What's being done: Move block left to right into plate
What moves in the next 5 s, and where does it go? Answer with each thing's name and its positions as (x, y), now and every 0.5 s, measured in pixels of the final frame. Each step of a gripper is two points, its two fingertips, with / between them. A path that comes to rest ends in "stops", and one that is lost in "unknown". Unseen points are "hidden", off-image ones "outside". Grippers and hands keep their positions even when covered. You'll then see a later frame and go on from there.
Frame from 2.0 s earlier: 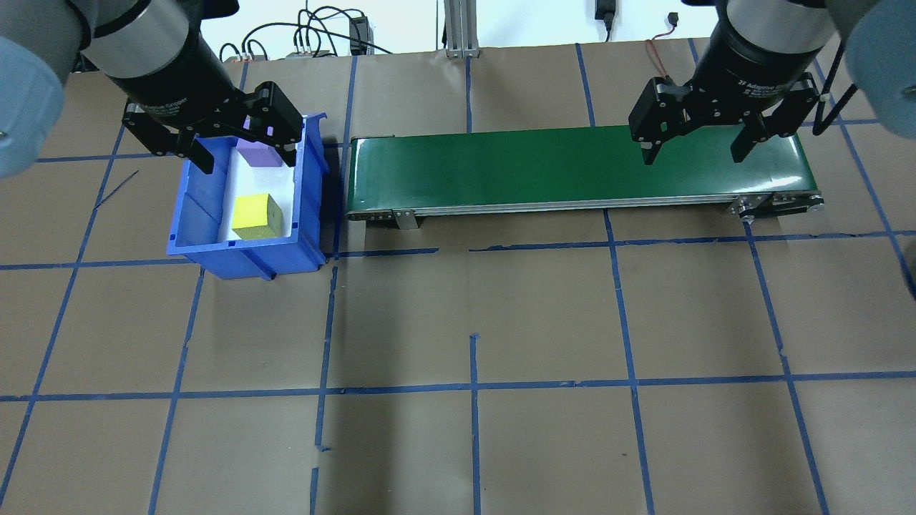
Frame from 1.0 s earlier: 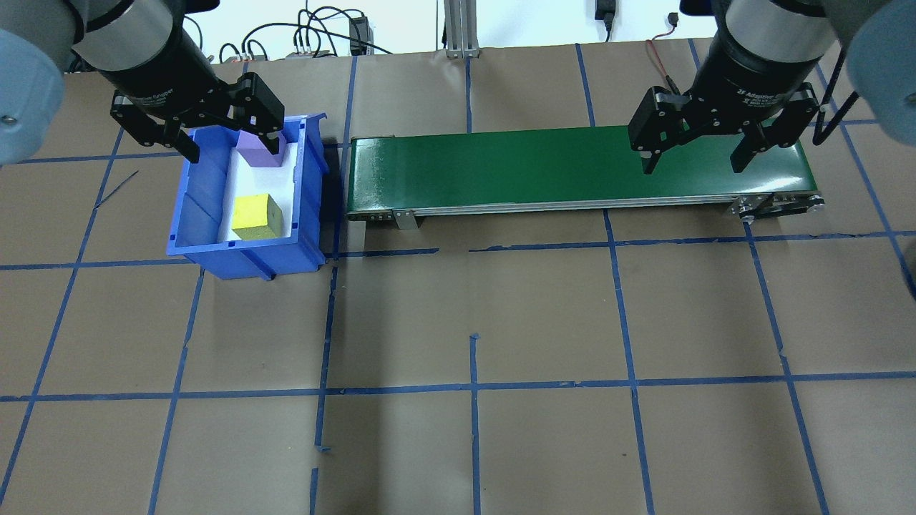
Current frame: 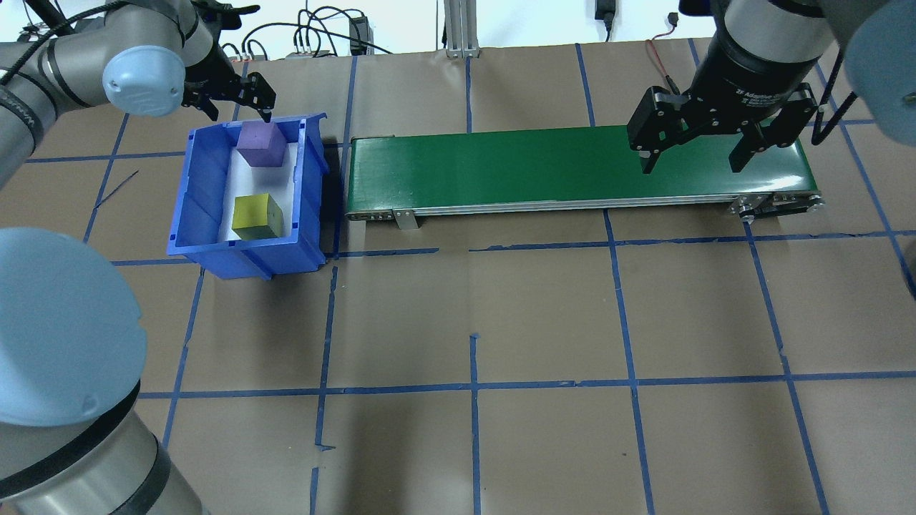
purple block: (261, 145) (261, 145) (257, 138) (244, 116) (307, 104) (392, 152) (413, 155) (431, 156) (450, 154) (469, 154) (489, 153)
robot's left gripper: (217, 115)/(266, 117) (240, 141)/(280, 145) (254, 149)/(278, 151) (239, 118)/(266, 120) (305, 105)/(334, 106) (373, 150)/(423, 154) (376, 131)/(428, 134) (320, 100)/(379, 101) (221, 145)/(278, 150) (214, 188)/(266, 193) (235, 215)/(281, 219)
robot's right gripper: (647, 167)/(730, 166) (646, 166)/(730, 165) (646, 165)/(729, 164) (645, 166)/(728, 165) (645, 166)/(728, 165) (645, 166)/(728, 165) (645, 165)/(728, 165) (645, 165)/(728, 165) (640, 164)/(721, 165) (645, 150)/(725, 153) (683, 107)/(756, 115)

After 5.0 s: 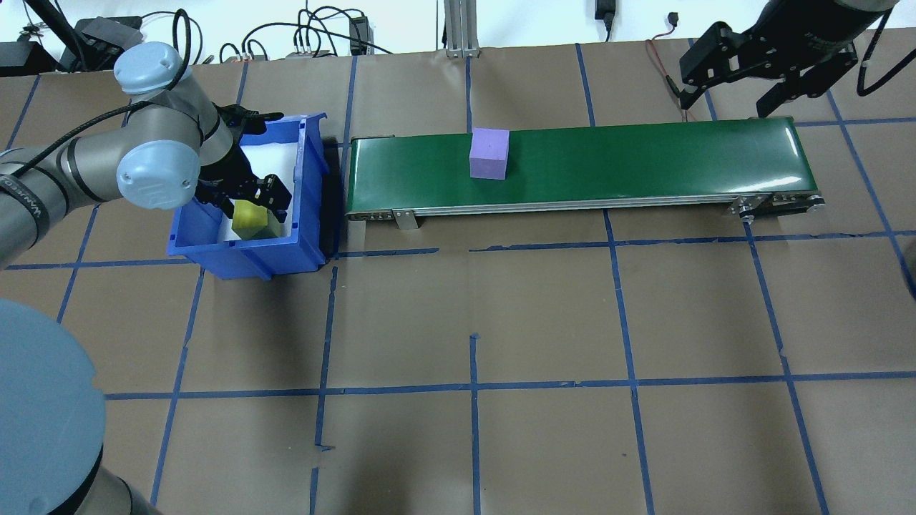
purple block: (490, 153) (507, 153) (526, 152) (546, 150) (564, 150) (584, 149) (603, 148) (622, 146) (642, 146) (661, 145) (680, 145)
yellow block: (258, 216) (253, 209) (245, 165) (319, 131) (392, 159) (393, 163) (408, 163) (425, 163) (443, 162) (464, 162) (482, 160)
robot's left gripper: (236, 215)/(281, 219) (251, 220)/(277, 222) (234, 164)/(263, 164) (318, 124)/(349, 125) (381, 156)/(411, 160) (367, 154)/(418, 162) (360, 129)/(414, 135) (303, 121)/(372, 123) (245, 150)/(318, 147) (189, 159)/(268, 152) (189, 163)/(267, 157)
robot's right gripper: (686, 103)/(758, 112) (756, 88)/(815, 97) (743, 100)/(792, 109) (734, 121)/(782, 127) (730, 127)/(777, 134) (726, 126)/(773, 135) (715, 117)/(759, 130) (708, 120)/(750, 133) stops

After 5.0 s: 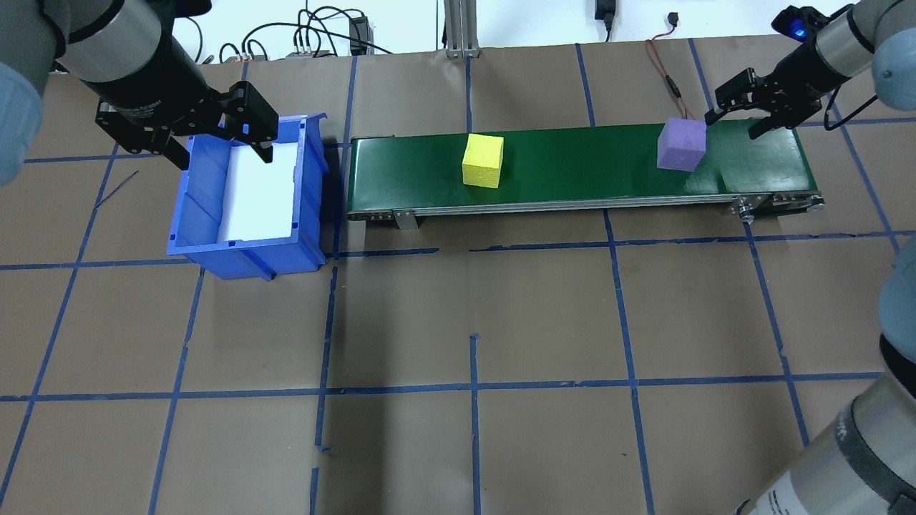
purple block: (681, 145) (702, 143) (720, 142) (732, 142) (743, 137) (786, 129) (897, 160) hidden hidden hidden hidden
yellow block: (482, 160) (502, 159) (521, 158) (540, 157) (559, 157) (579, 156) (598, 154) (617, 153) (638, 152) (657, 152) (675, 150)
robot's right gripper: (707, 121)/(748, 135) (706, 122)/(748, 136) (706, 126)/(748, 139) (711, 138)/(742, 147) (729, 137)/(747, 140) (774, 130)/(793, 129) outside outside outside outside outside

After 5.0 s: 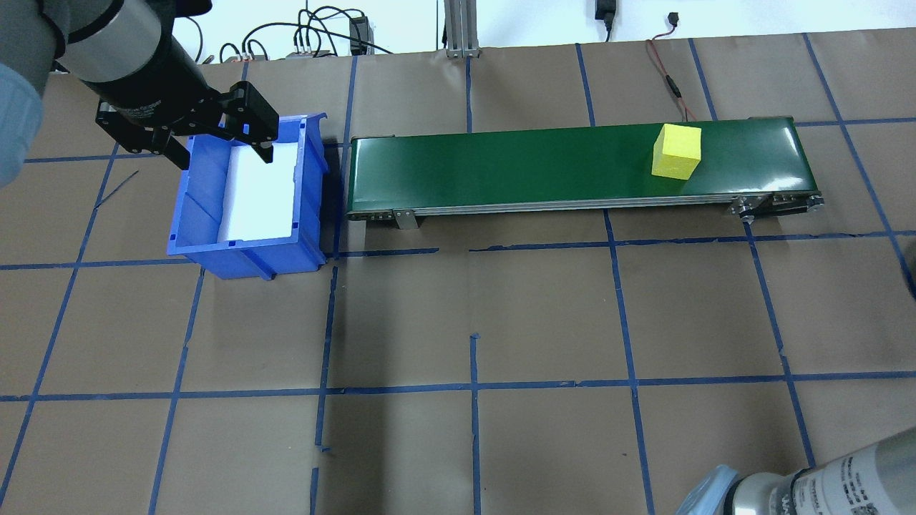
yellow block: (676, 150) (696, 150) (715, 149) (736, 149) (749, 151) (805, 169) (853, 187) hidden hidden hidden hidden
robot's right gripper: outside (787, 152)/(834, 163) (727, 132)/(773, 154) (717, 135)/(759, 156) (729, 154)/(744, 160) (764, 163)/(779, 165) (899, 240)/(915, 239) outside outside outside outside

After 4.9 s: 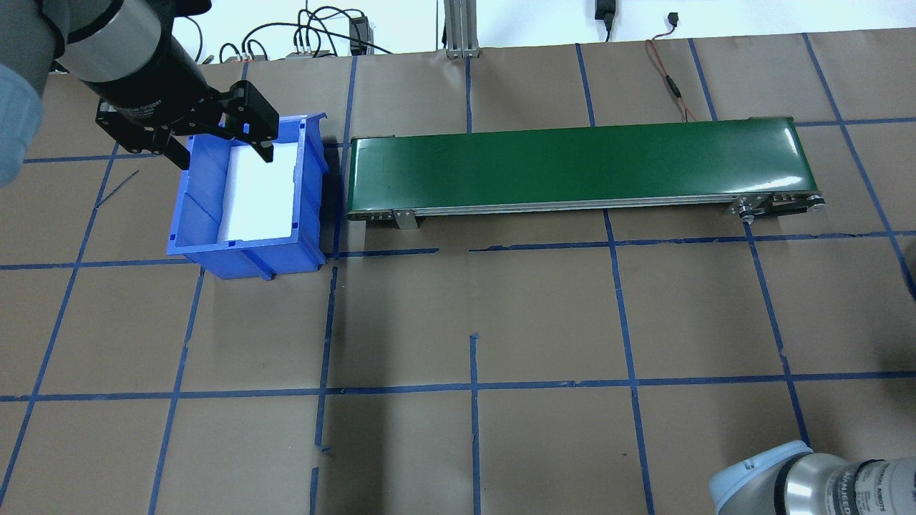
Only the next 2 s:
robot's right gripper: outside outside (807, 196)/(877, 187) (636, 151)/(715, 147) (598, 152)/(680, 151)

